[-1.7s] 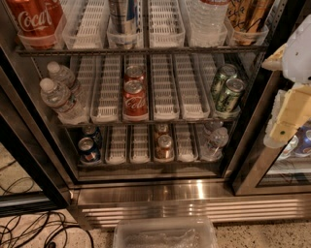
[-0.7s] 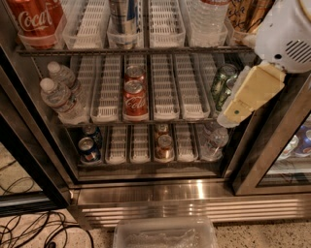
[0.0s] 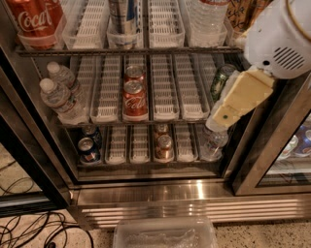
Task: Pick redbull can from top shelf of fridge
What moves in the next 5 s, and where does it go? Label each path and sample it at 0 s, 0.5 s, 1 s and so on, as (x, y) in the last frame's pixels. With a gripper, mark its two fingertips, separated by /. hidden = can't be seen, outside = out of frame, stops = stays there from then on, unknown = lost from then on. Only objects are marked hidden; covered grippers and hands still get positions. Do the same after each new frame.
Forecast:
robot gripper with yellow fingers: (209, 126)/(236, 41) (167, 127)/(211, 47) (146, 126)/(197, 48) (136, 124)/(190, 46) (117, 117)/(176, 44) (100, 106)/(168, 41) (97, 91)/(180, 35) (101, 78)/(193, 29) (101, 72)/(199, 27) (102, 65)/(193, 21) (102, 59)/(187, 15)

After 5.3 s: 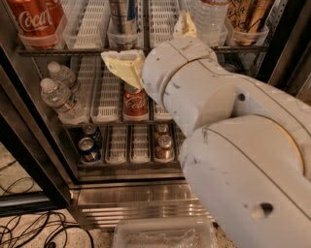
robot gripper with yellow fingers: (103, 54)/(184, 11) (103, 52)/(177, 14) (104, 50)/(171, 17) (98, 52)/(173, 14) (92, 55)/(176, 10) (88, 55)/(176, 9) (88, 50)/(168, 12) (94, 45)/(162, 10) (94, 42)/(159, 8) (101, 37)/(150, 8) (102, 34)/(147, 9)

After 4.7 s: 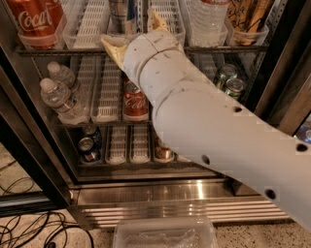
blue and silver Red Bull can: (123, 17) (123, 17) (123, 17) (123, 17) (123, 17) (123, 17) (124, 17) (124, 16) (122, 15) (121, 13) (120, 7)
robot gripper with yellow fingers: (102, 37)/(150, 8) (102, 33)/(146, 9) (99, 27)/(138, 5) (100, 24)/(139, 4) (101, 22)/(140, 3) (102, 21)/(141, 4) (105, 21)/(141, 4) (107, 20)/(139, 5) (106, 19)/(138, 4) (104, 18)/(137, 3) (100, 12)/(135, 0)

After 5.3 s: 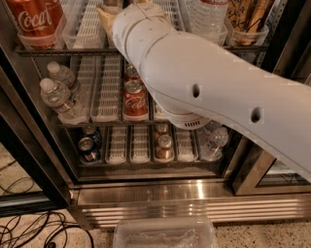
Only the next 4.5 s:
blue and silver Red Bull can: (119, 1) (125, 2) (129, 2) (131, 3) (129, 6) (125, 10) (121, 14) (110, 18) (115, 31) (123, 44)
robot gripper with yellow fingers: (98, 6)/(134, 0) (104, 8)/(141, 0) (107, 6)/(145, 0) (109, 2)/(147, 0) (107, 1)/(144, 0) (102, 3)/(139, 0) (98, 5)/(134, 0) (84, 14)/(121, 1) (85, 35)/(124, 17) (92, 53)/(131, 32)

